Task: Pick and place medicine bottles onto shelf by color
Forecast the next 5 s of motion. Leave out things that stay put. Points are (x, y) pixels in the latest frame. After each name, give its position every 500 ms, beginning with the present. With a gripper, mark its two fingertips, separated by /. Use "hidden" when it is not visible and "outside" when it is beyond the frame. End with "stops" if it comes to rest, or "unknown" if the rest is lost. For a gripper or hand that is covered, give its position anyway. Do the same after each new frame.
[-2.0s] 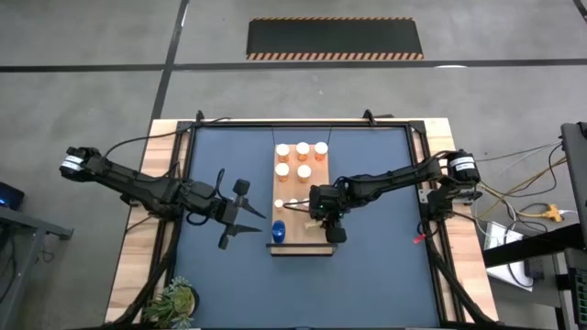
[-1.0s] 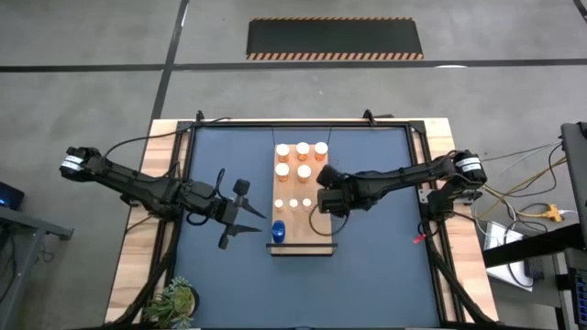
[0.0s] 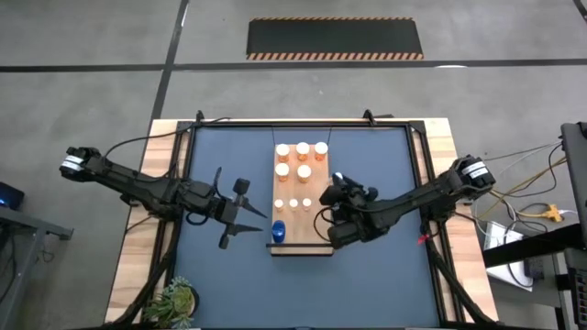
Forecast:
small white-capped medicine bottle: (338, 178) hidden (293, 214) (291, 213) (290, 212) (288, 212) (288, 212) (288, 213) (287, 214) (287, 214) (288, 207)
robot's left gripper: (266, 219)/(262, 229) (276, 192)/(275, 204) (273, 207)/(269, 218) (284, 210)/(278, 229) (291, 210)/(287, 229) (290, 214)/(288, 223) (290, 214)/(289, 221) (289, 214)/(288, 221) (289, 214)/(288, 221) (289, 212)/(288, 219) (290, 202)/(289, 208)
robot's right gripper: (339, 176)/(334, 176) (323, 176)/(319, 174) (296, 210)/(293, 212) (288, 207)/(284, 210) (287, 205)/(284, 208) (288, 205)/(285, 209) (289, 205)/(284, 210) (288, 202)/(283, 205) (301, 159)/(300, 152) (315, 193)/(313, 188) (308, 204)/(305, 194)

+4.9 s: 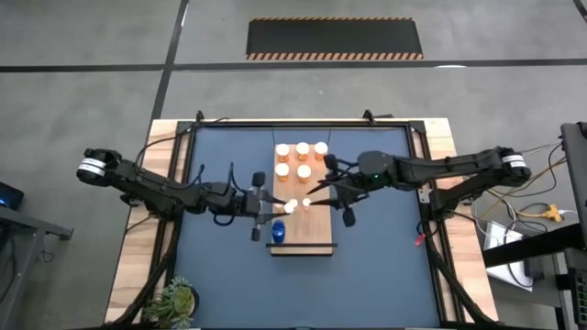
small white-capped medicine bottle: (288, 209) (289, 198) (286, 197) (284, 196) (283, 196) (284, 197) (284, 197) (284, 196) (301, 191) (323, 185) (330, 189)
robot's left gripper: (290, 206)/(289, 213) (289, 195)/(290, 201) (289, 192)/(290, 199) (289, 191)/(290, 197) (289, 191)/(290, 197) (289, 193)/(289, 199) (289, 194)/(289, 200) (289, 193)/(289, 199) (288, 189)/(290, 202) (286, 186)/(288, 202) (284, 184)/(286, 200)
robot's right gripper: (310, 202)/(308, 195) (294, 204)/(291, 190) (291, 198)/(289, 186) (289, 196)/(288, 188) (286, 197)/(285, 190) (287, 199)/(286, 188) (288, 200)/(287, 189) (285, 198)/(284, 189) (289, 196)/(289, 192) (323, 182)/(323, 178) (329, 190)/(329, 187)

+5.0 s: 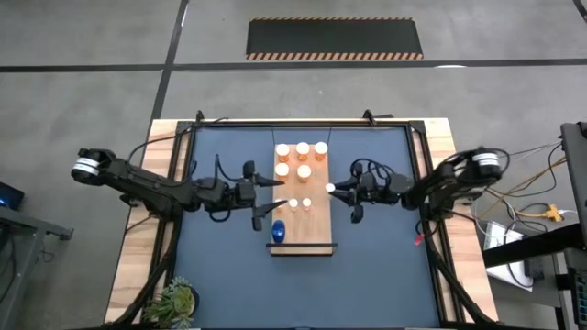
small white-capped medicine bottle: (330, 189) (322, 199) (321, 204) stops
robot's left gripper: (284, 184)/(286, 200) (284, 184)/(286, 199) (284, 184)/(286, 199) (284, 184)/(286, 200) (283, 188)/(285, 204) (276, 196)/(276, 207) (279, 197)/(279, 198) (282, 202)/(282, 202) (282, 202)/(282, 202) (284, 196)/(284, 196) (280, 188)/(280, 189)
robot's right gripper: (329, 190)/(329, 187) (319, 205)/(319, 202) (319, 205)/(319, 201) (319, 208)/(320, 200) (322, 207)/(322, 198) (329, 203)/(329, 195) (335, 197)/(336, 191) (334, 196)/(334, 192) (334, 196)/(334, 192) (330, 193)/(330, 190) (319, 178)/(319, 176)

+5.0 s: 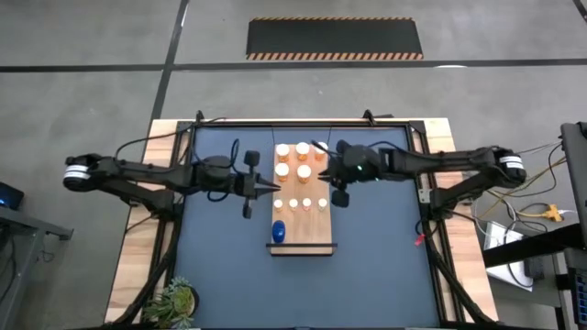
robot's left gripper: (280, 188)/(280, 189) (268, 185)/(268, 185) (257, 181)/(257, 181) stops
robot's right gripper: (319, 178)/(319, 176) (290, 166)/(290, 164) (280, 168)/(280, 166) (280, 167)/(281, 165) (281, 171)/(281, 170) (280, 168)/(280, 166) (301, 149)/(302, 147) (298, 146)/(298, 144) (281, 144)/(281, 142) (279, 141)/(279, 139) (283, 144)/(284, 143)

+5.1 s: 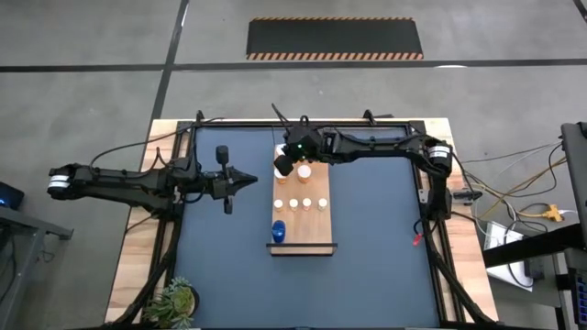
robot's right gripper: (283, 147)/(284, 146) (282, 147)/(284, 146) (280, 147)/(282, 146) (280, 144)/(281, 143) (293, 145)/(294, 144) (301, 147)/(302, 146) (302, 144)/(303, 143) (301, 142)/(302, 141) (323, 151)/(324, 150) stops

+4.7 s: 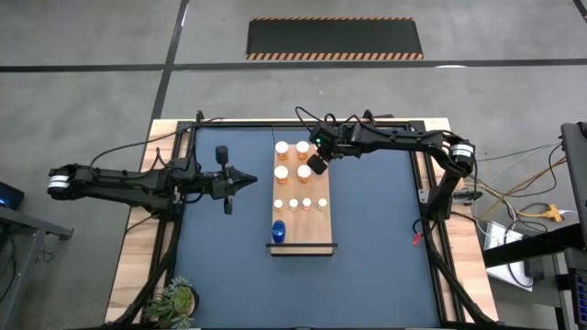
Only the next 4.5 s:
robot's left gripper: (257, 179)/(257, 179) (257, 179)/(257, 179) (257, 179)/(257, 179) (257, 179)/(257, 179) (258, 178)/(258, 178) (258, 178)/(258, 179) (249, 202)/(249, 203) (237, 197)/(237, 197) (232, 197)/(232, 197) (231, 198)/(231, 198)
robot's right gripper: (322, 150)/(323, 149) (320, 148)/(321, 147) (313, 170)/(314, 169) (313, 172)/(313, 170) (313, 174)/(314, 172) (313, 173)/(313, 172) (317, 186)/(317, 184) (344, 188)/(344, 187) (358, 190)/(358, 188) (363, 186)/(363, 184)

